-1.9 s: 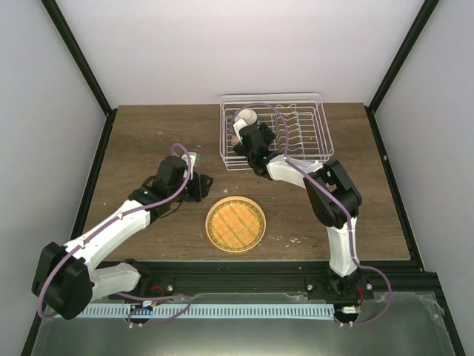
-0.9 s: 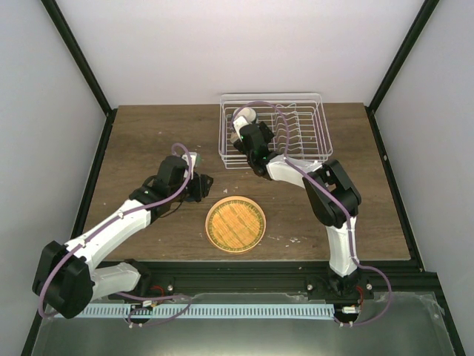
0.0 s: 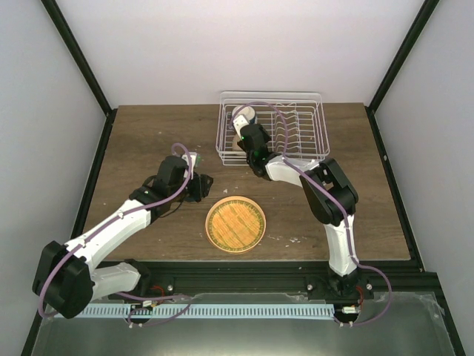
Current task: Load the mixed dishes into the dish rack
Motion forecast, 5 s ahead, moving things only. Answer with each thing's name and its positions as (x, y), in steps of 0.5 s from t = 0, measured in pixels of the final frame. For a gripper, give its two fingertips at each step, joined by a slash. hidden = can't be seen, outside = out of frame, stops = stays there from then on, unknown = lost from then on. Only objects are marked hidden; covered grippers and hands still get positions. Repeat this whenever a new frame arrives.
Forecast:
dark blue mug: (190, 185) (190, 185) (190, 185) (190, 185) (191, 186) (196, 185) (200, 178) stops
robot's left gripper: (199, 178)/(212, 180) (199, 178)/(212, 180) (194, 175)/(209, 176) (165, 178)/(180, 175) (179, 184)/(181, 184) (188, 184)/(189, 184) (195, 177)/(196, 177) (195, 172)/(196, 172) (195, 175)/(196, 175) stops
robot's right gripper: (252, 128)/(255, 125) (252, 128)/(257, 125) (259, 122)/(278, 115) (269, 151)/(289, 147) (269, 157)/(289, 153) (253, 165)/(269, 161) (235, 189)/(238, 187) (222, 201)/(222, 200) (211, 198)/(210, 197) (210, 198)/(209, 198) (210, 194)/(210, 193)

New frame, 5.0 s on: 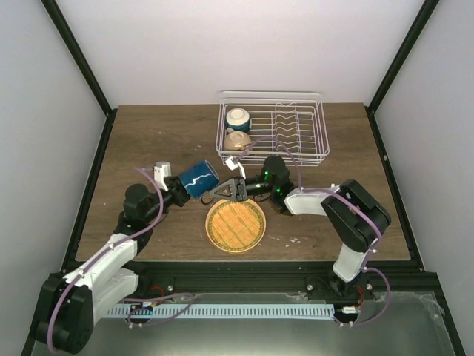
dark blue mug: (199, 180) (212, 162) (234, 111) (249, 123) (259, 120) (259, 127) stops
robot's left gripper: (192, 175)/(198, 176) (189, 179)/(197, 180) (163, 176)/(176, 173) (157, 183)/(171, 180) (159, 185)/(172, 182) (160, 184)/(173, 181) (161, 184)/(174, 181) (163, 185)/(176, 182) (176, 187)/(190, 186) (178, 187)/(192, 187) (194, 200)/(207, 201)
robot's right gripper: (210, 193)/(210, 193) (220, 180)/(220, 180) (234, 124)/(236, 124) (250, 135)/(252, 135) (258, 129)/(260, 128) (259, 139)/(261, 139) (251, 136)/(256, 135) (252, 134)/(270, 131) (258, 122)/(285, 118) (256, 141)/(280, 135) (267, 150)/(292, 148)

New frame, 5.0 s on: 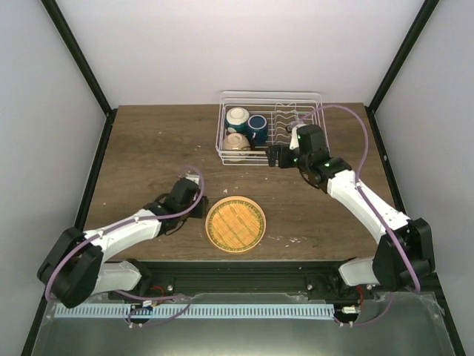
woven plate with green rim: (236, 224) (236, 224) (236, 224) (236, 224) (236, 224) (237, 225) (236, 225) (236, 225) (241, 228) (242, 232) (237, 229)
robot's left gripper: (194, 200)/(207, 201) (198, 198)/(212, 199) (204, 204)/(216, 205) (209, 206)/(221, 209) (210, 212)/(222, 215) (210, 212)/(222, 215) (211, 211)/(223, 214) (215, 213)/(226, 216) (220, 217)/(221, 217) (219, 219)/(220, 219) (215, 215)/(216, 215)
robot's right gripper: (267, 150)/(292, 148) (279, 154)/(307, 154) (284, 154)/(312, 154) (285, 156)/(313, 157) (285, 156)/(313, 157) (285, 157)/(313, 157) (285, 158)/(313, 158) (285, 158)/(313, 158) (285, 159)/(313, 158) (283, 161)/(310, 160) (272, 166)/(297, 164)

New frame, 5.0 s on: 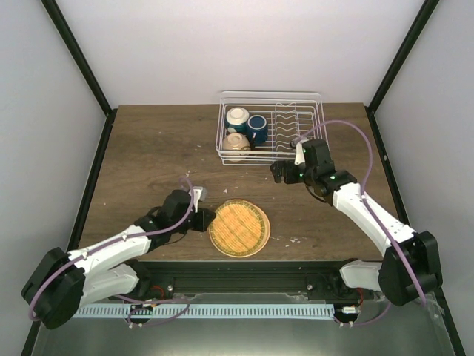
woven plate with green rim: (237, 228) (236, 224) (236, 220) (237, 220) (238, 220) (238, 222) (238, 223) (238, 216) (248, 192) (260, 146) (281, 113)
robot's left gripper: (215, 215)/(215, 215) (215, 209)/(215, 209) (216, 207)/(216, 207) (217, 206)/(217, 206) (218, 206)/(218, 206) (218, 207)/(218, 207) (216, 208)/(216, 208) (211, 195)/(220, 197) (202, 192)/(212, 195) (203, 193)/(213, 196) (208, 197)/(218, 200)
robot's right gripper: (272, 167)/(296, 165) (267, 176)/(289, 173) (259, 195)/(275, 187) (252, 203)/(265, 192) (244, 207)/(252, 195) (240, 206)/(243, 201) (240, 203)/(241, 202) (242, 198)/(243, 197) (255, 175)/(255, 174) (268, 131)/(268, 130) (296, 98)/(296, 97)

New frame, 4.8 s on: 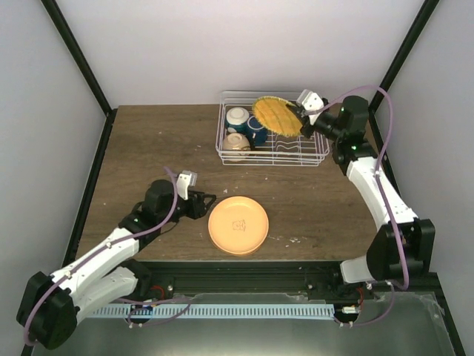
woven plate with green rim: (278, 116) (286, 108) (288, 107) (288, 115) (287, 121) stops
robot's left gripper: (206, 194)/(216, 197) (208, 198)/(218, 201) (208, 197)/(218, 200) (209, 198)/(219, 201) (210, 199)/(219, 201) (207, 199)/(217, 202) (205, 208)/(215, 211) (210, 214)/(218, 216) (217, 217)/(218, 217) (206, 211)/(207, 211) (205, 214)/(206, 215)
robot's right gripper: (288, 104)/(288, 104) (295, 96)/(296, 95) (292, 96)/(292, 95) (291, 110)/(292, 109) (289, 125)/(293, 108) (293, 130)/(303, 103) (272, 125)/(294, 110) (275, 142)/(297, 136) (277, 155)/(298, 150) (274, 159)/(295, 154) (271, 163)/(292, 157)

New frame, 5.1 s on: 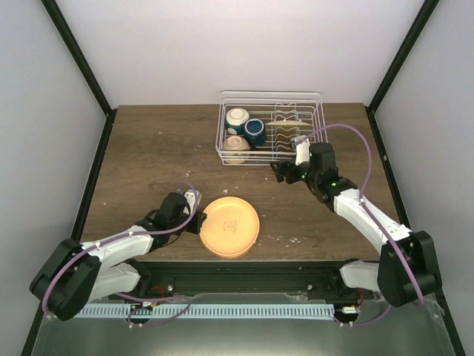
plain orange plate: (230, 225) (230, 228) (230, 228) (230, 226) (227, 212) (227, 209) (227, 207) (227, 205) (231, 189) (256, 151) (281, 139)
robot's left gripper: (205, 215)/(206, 215) (204, 212)/(208, 213) (205, 211)/(207, 212) (206, 212)/(206, 212) (201, 199)/(201, 199) (200, 196)/(200, 196) (201, 194)/(201, 194) (200, 192)/(201, 192) (188, 183)/(201, 186) (179, 176)/(195, 178) (180, 182)/(196, 184)
robot's right gripper: (271, 164)/(291, 158) (269, 167)/(289, 160) (268, 169)/(289, 162) (268, 169)/(289, 162) (258, 179)/(275, 174) (252, 198)/(263, 193) (240, 208)/(248, 203) (237, 201)/(239, 200) (238, 184)/(239, 183) (273, 145)/(276, 143) (292, 141)/(294, 139)

